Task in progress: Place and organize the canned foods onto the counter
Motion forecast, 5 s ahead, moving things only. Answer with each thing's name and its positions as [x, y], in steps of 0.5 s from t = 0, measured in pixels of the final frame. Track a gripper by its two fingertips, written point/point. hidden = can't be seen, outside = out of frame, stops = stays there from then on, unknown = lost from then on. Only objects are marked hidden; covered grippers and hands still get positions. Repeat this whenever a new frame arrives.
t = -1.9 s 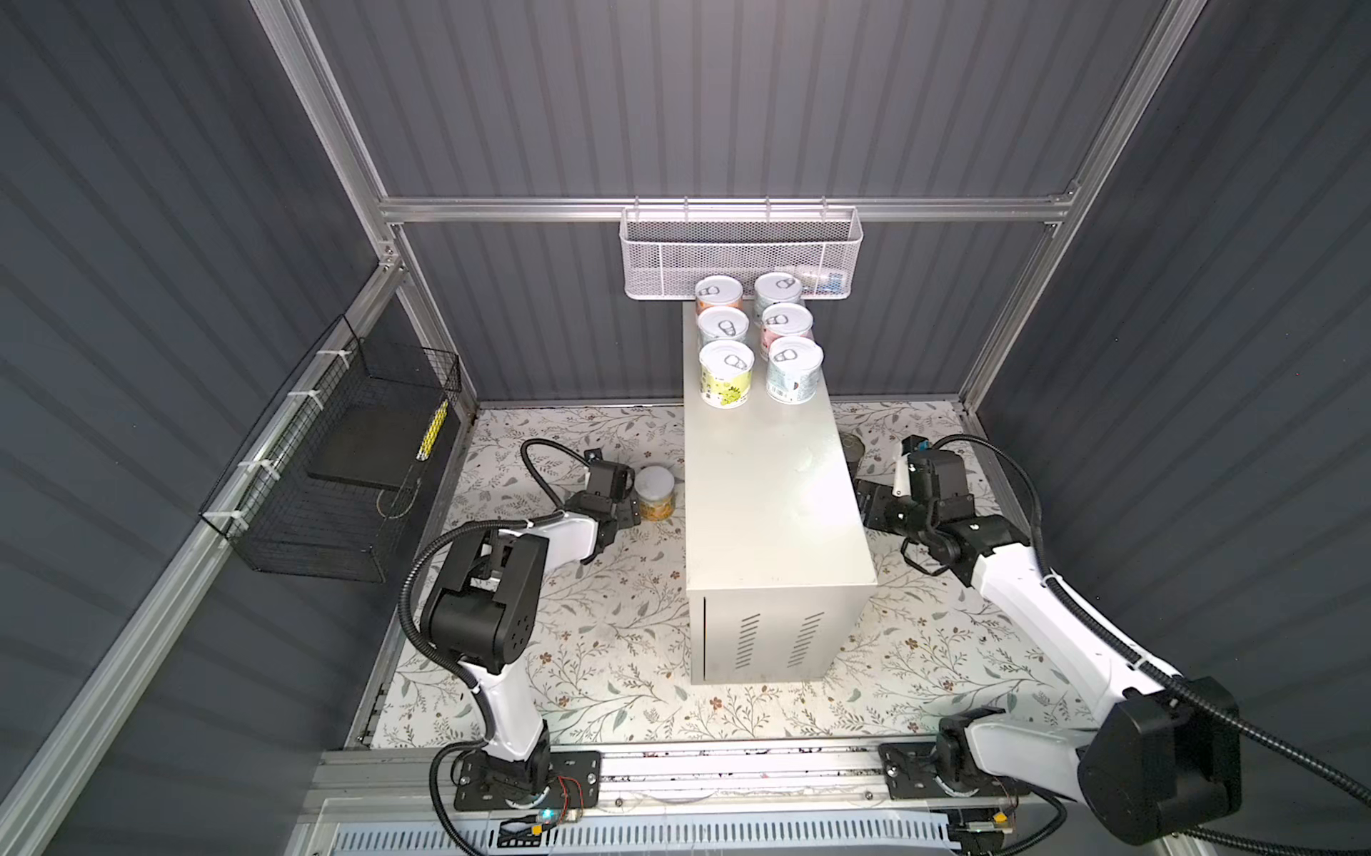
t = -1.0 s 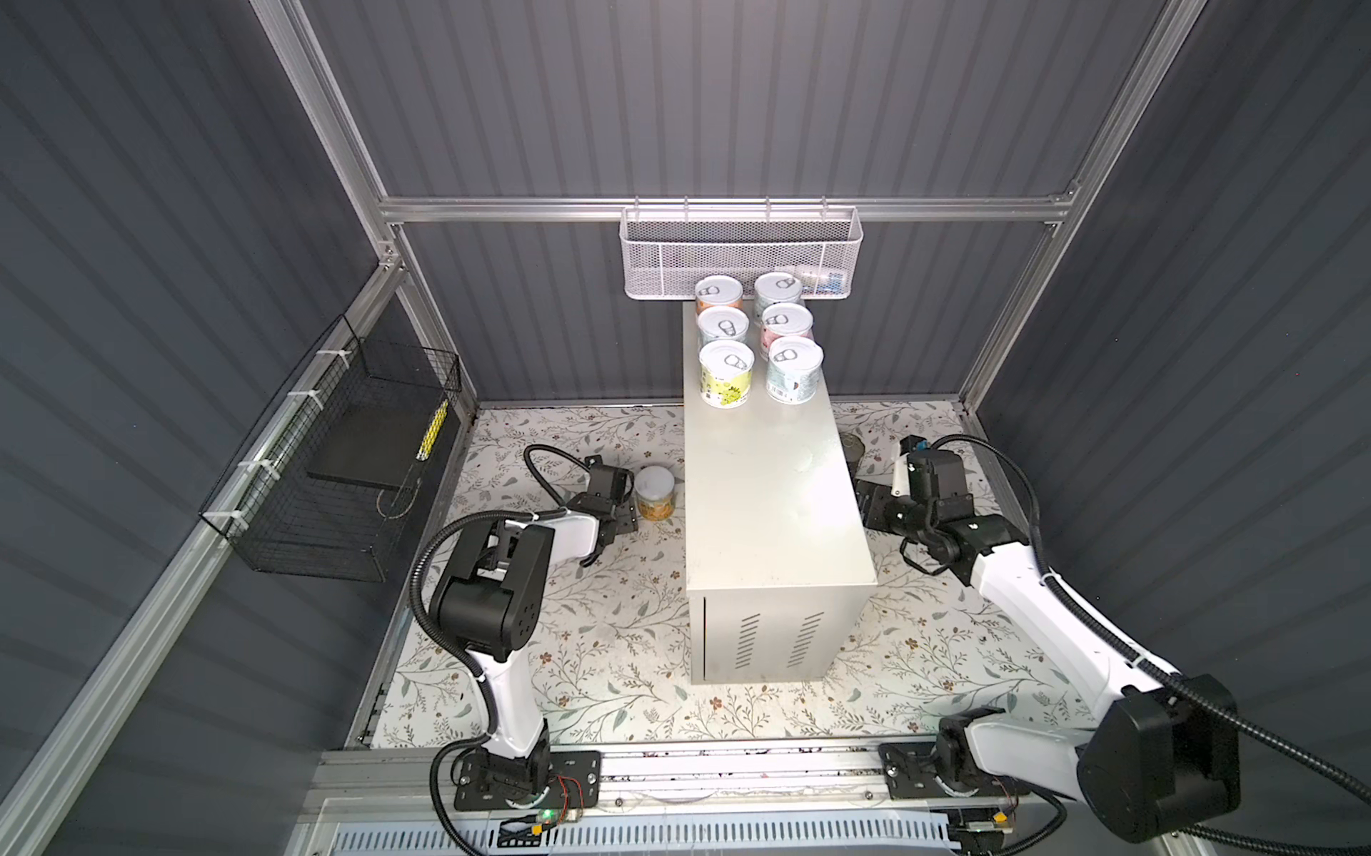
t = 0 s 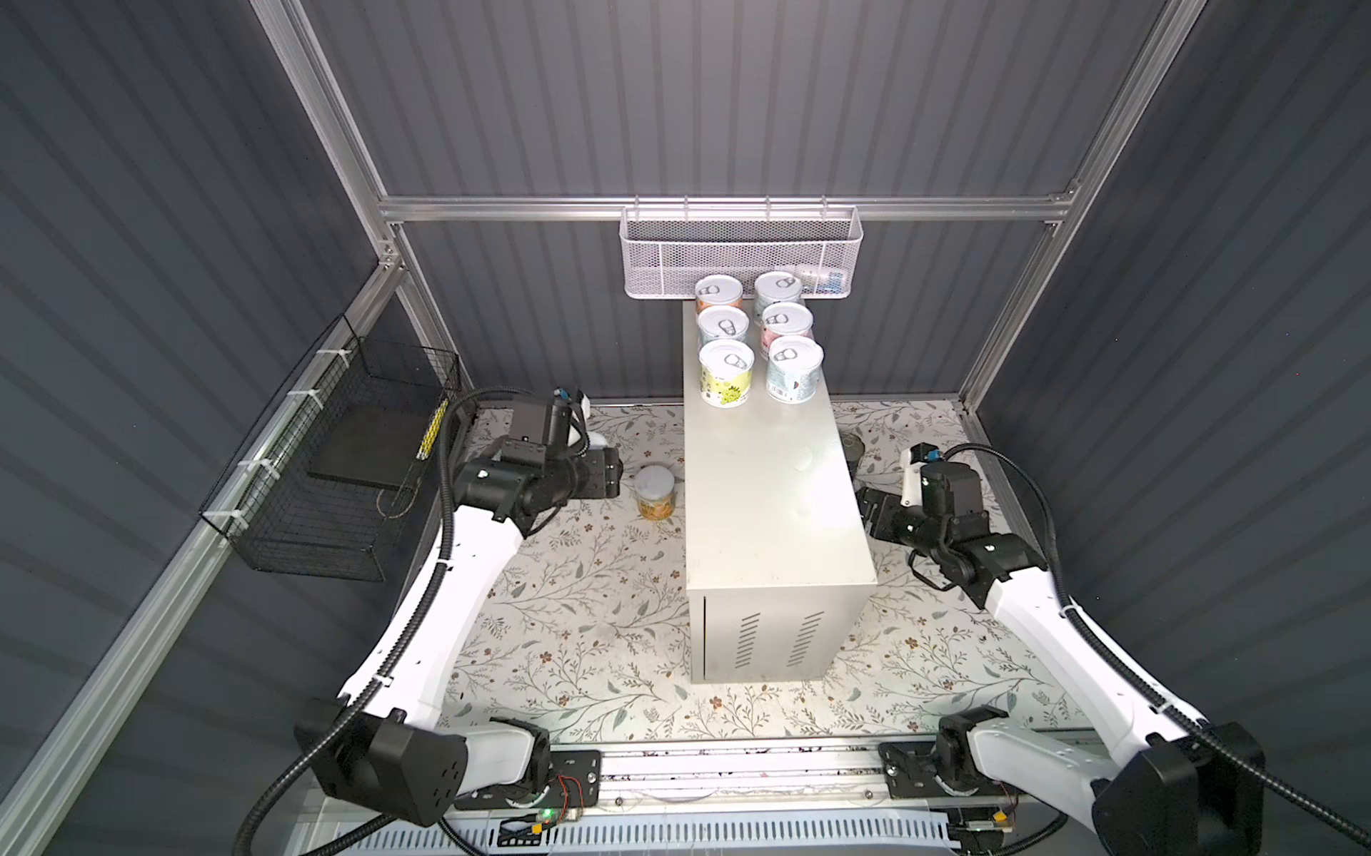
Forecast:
yellow pull-tab can: [598, 462] [608, 432] [692, 424] [716, 428] [726, 424] stops
robot's left gripper: [574, 468]/[618, 468] [585, 432]/[635, 441] [672, 410]/[720, 429] [696, 415]/[742, 438] [705, 413]/[751, 436] [707, 413]/[754, 437] [709, 407]/[768, 437] [711, 405]/[770, 436] [703, 411]/[762, 443] [697, 427]/[741, 451] [692, 429]/[731, 450]

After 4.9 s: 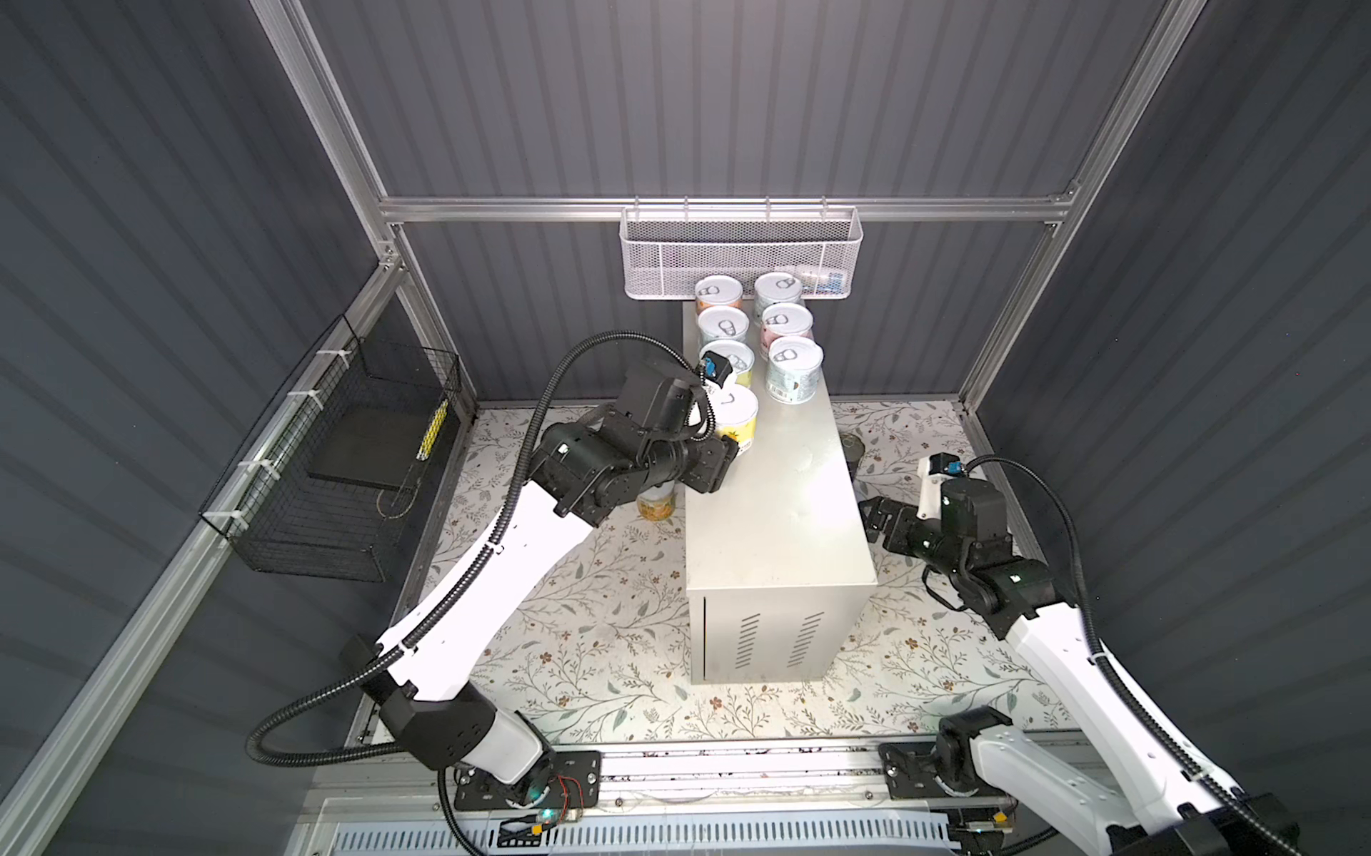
yellow pull-tab can: hidden hidden hidden hidden hidden hidden hidden hidden hidden [890, 491] [888, 454]
robot's left gripper: [694, 429]/[733, 450] [660, 439]/[720, 470] [574, 470]/[642, 484] [581, 484]/[635, 483] [586, 472]/[640, 470] [590, 475]/[643, 474] stops
robot's right gripper: [861, 501]/[910, 512] [859, 503]/[908, 514] [847, 508]/[896, 517] [833, 492]/[880, 498] [827, 494]/[872, 501] [823, 496]/[864, 503] [823, 497]/[863, 504] [827, 500]/[862, 506] [834, 509]/[871, 511] [863, 473]/[906, 469] [869, 444]/[915, 431]

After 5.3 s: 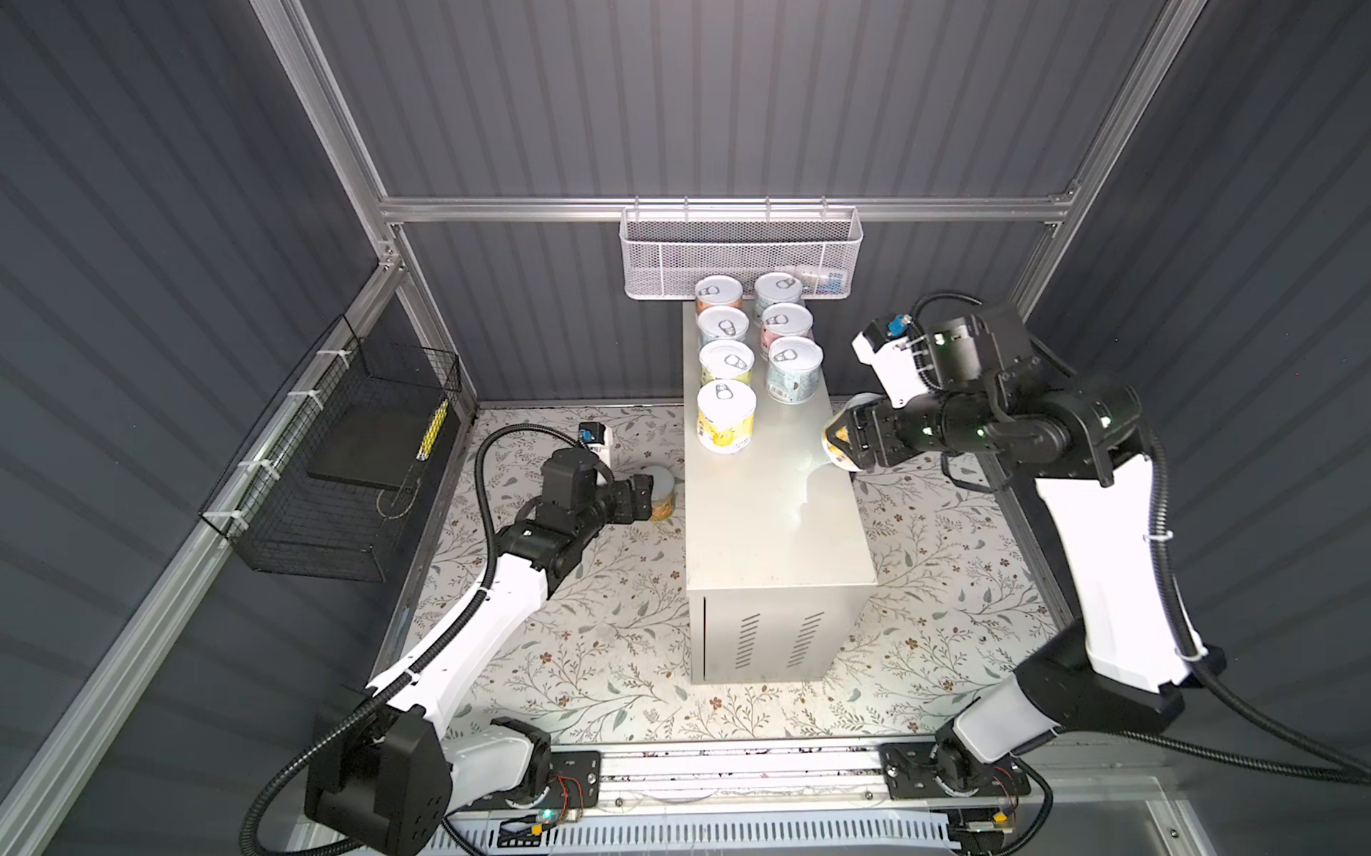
yellow pull-tab can: [855, 434] [816, 441] [814, 438] [812, 437] [812, 436] [813, 435] [814, 434] [814, 433] [814, 423] [813, 412] [807, 410]
robot's left gripper: [599, 479]/[651, 480] [599, 479]/[651, 480] [599, 481]/[651, 482] [599, 481]/[651, 482] [591, 479]/[645, 479] [576, 436]/[628, 439] [621, 436]/[671, 449] [634, 427]/[683, 439] [648, 415]/[696, 428] stops
robot's right gripper: [824, 432]/[868, 414] [787, 439]/[829, 419] [779, 433]/[822, 412] [774, 417]/[821, 396] [818, 415]/[868, 395] [862, 461]/[906, 446] [839, 481]/[878, 467] [811, 472]/[850, 459] [797, 454]/[837, 441] [793, 441]/[833, 429] [790, 436]/[831, 422]

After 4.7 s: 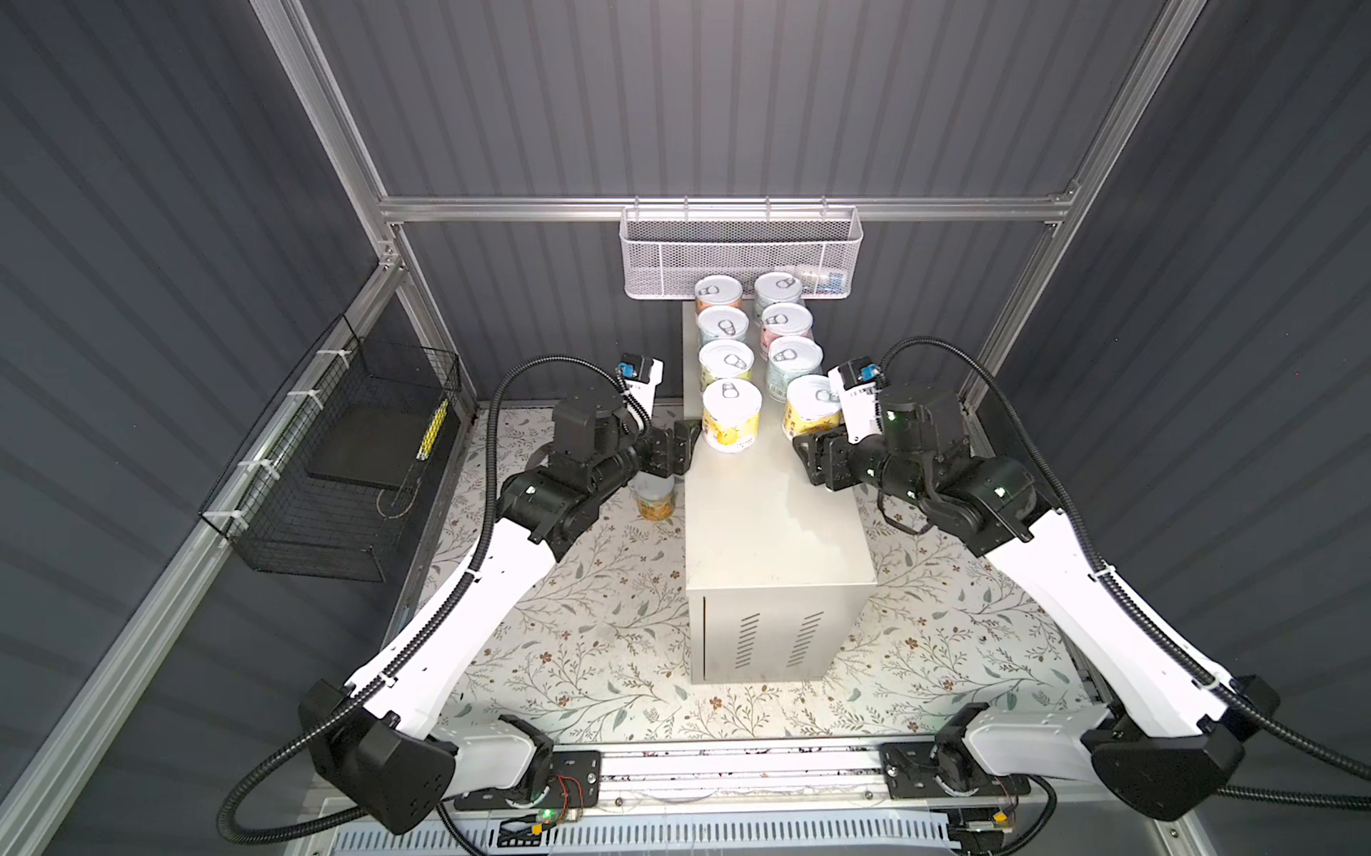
large orange-yellow can with white lid: [655, 492] [655, 492] [655, 492] [655, 492] [655, 492] [655, 492] [655, 492] [655, 492] [654, 493] [638, 492] [604, 477]
robot's left gripper: [653, 413]/[701, 425] [654, 412]/[702, 424] [636, 408]/[693, 420] [584, 454]/[642, 454] [618, 475]/[668, 475] [636, 478]/[682, 478] [637, 489]/[679, 488] [635, 487]/[677, 485] [637, 488]/[671, 487] [625, 507]/[662, 508] [589, 473]/[635, 478]
robot's right gripper: [792, 438]/[832, 427] [787, 442]/[827, 424] [853, 437]/[903, 425] [886, 436]/[944, 444] [859, 454]/[910, 463] [853, 462]/[903, 472] [851, 462]/[900, 473] [848, 463]/[896, 473] [844, 463]/[891, 473] [845, 470]/[893, 480] [850, 478]/[897, 488]

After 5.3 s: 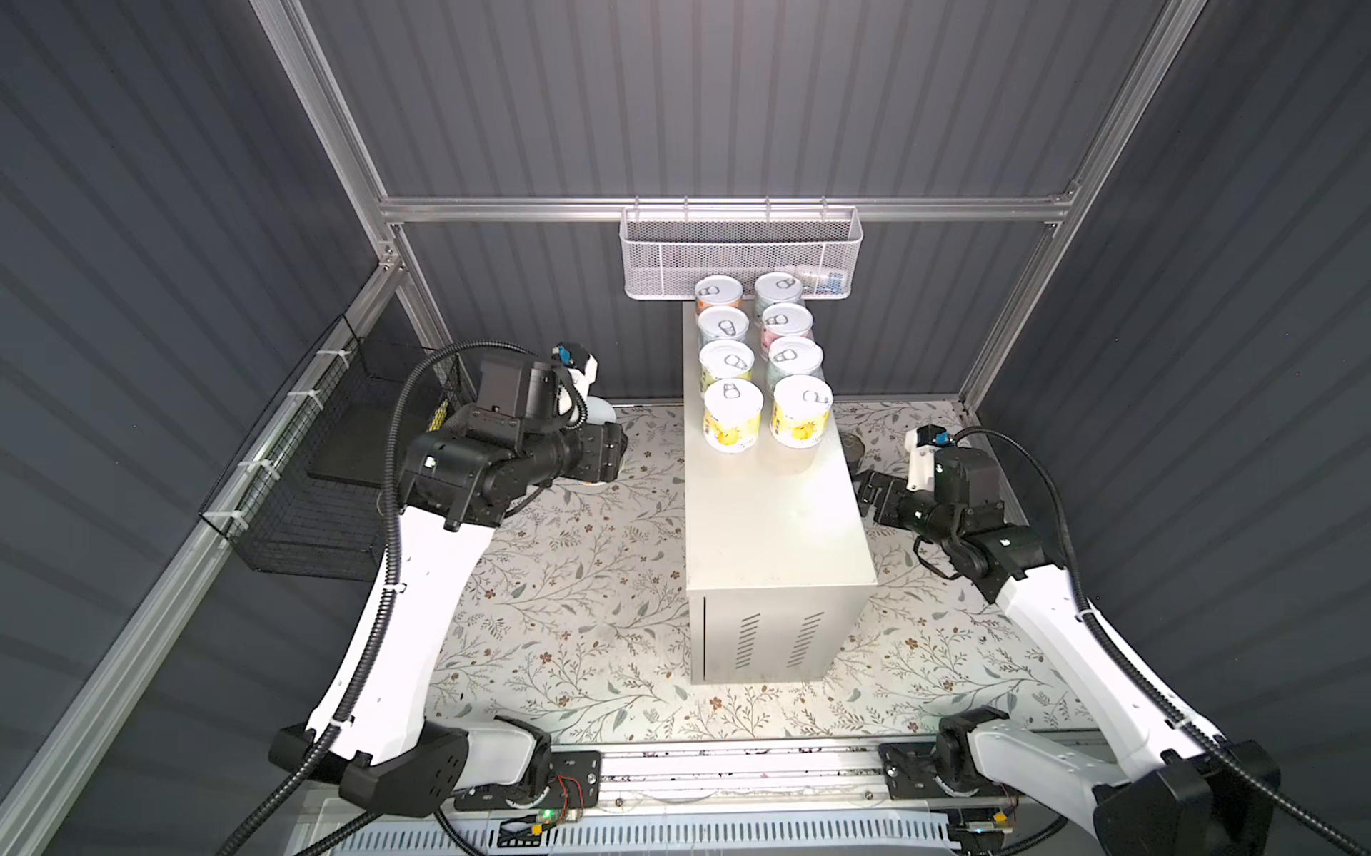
large orange-yellow can with white lid: [589, 441] [650, 450] [700, 457] [731, 458] stops
robot's left gripper: [575, 434]/[625, 443] [636, 431]/[685, 455] [679, 447]/[726, 475] [718, 446]/[763, 476] [717, 434]/[766, 466] [726, 436]/[783, 477] [684, 420]/[746, 463] [612, 424]/[684, 458] [546, 470]/[603, 464] [561, 476]/[615, 469] [570, 480]/[621, 472]

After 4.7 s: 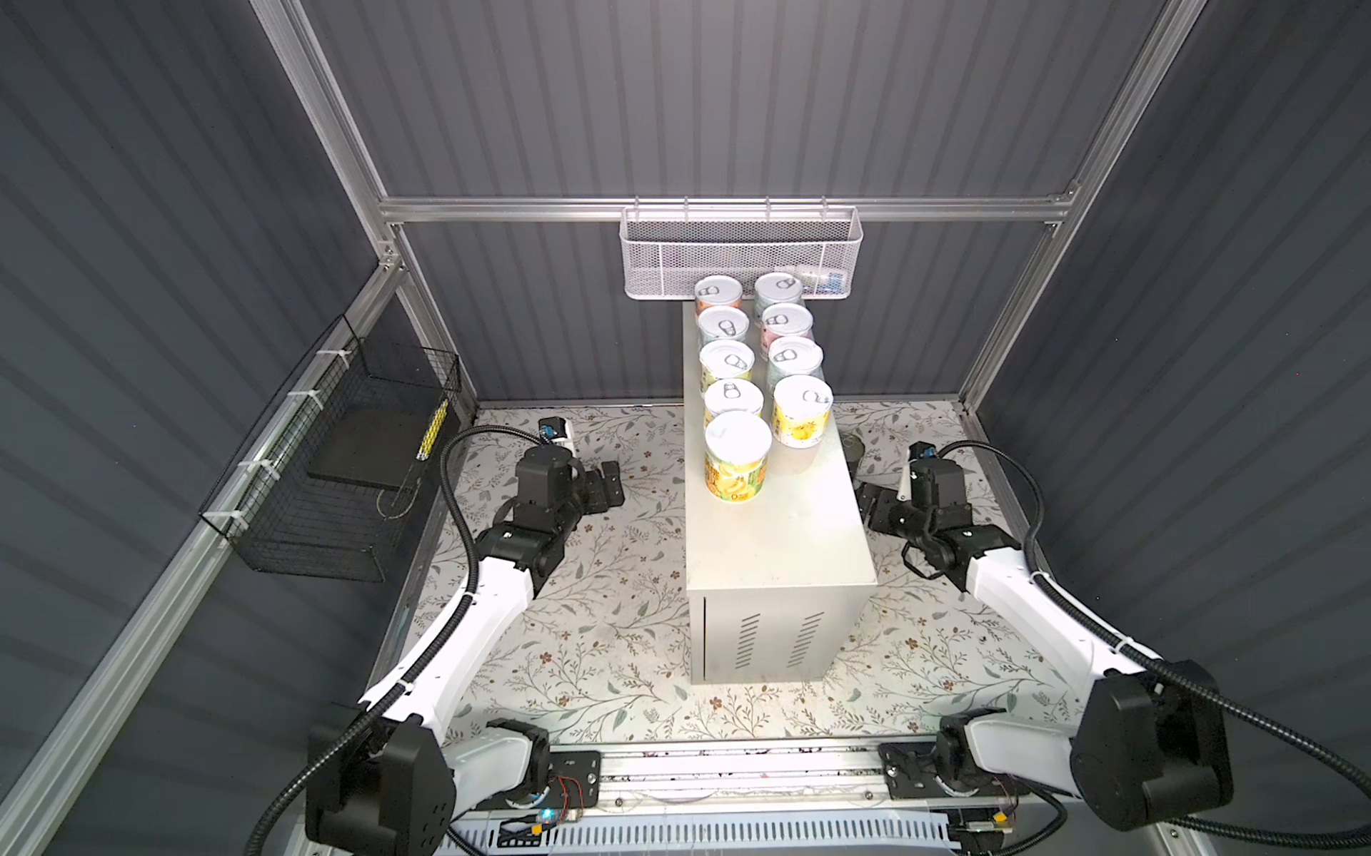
dark blue tomato can: [846, 458] [846, 458] [846, 458] [846, 458] [846, 458] [846, 458] [855, 472] [895, 473] [910, 466] [888, 458] [823, 448]
robot's left gripper: [563, 474]/[616, 466] [573, 479]/[623, 470] [582, 481]/[630, 472] [589, 486]/[635, 478] [590, 480]/[636, 473] [589, 480]/[636, 473] [585, 473]/[632, 467] [577, 467]/[623, 459] [580, 467]/[626, 459] [586, 466]/[631, 460] [592, 465]/[635, 459]
robot's right gripper: [856, 490]/[905, 501] [840, 469]/[886, 477] [827, 444]/[872, 450] [822, 449]/[864, 460] [823, 441]/[864, 453] [827, 441]/[862, 450] [829, 455]/[862, 463] [871, 454]/[913, 459] [901, 445]/[950, 439] [853, 449]/[896, 432] [786, 441]/[828, 420]

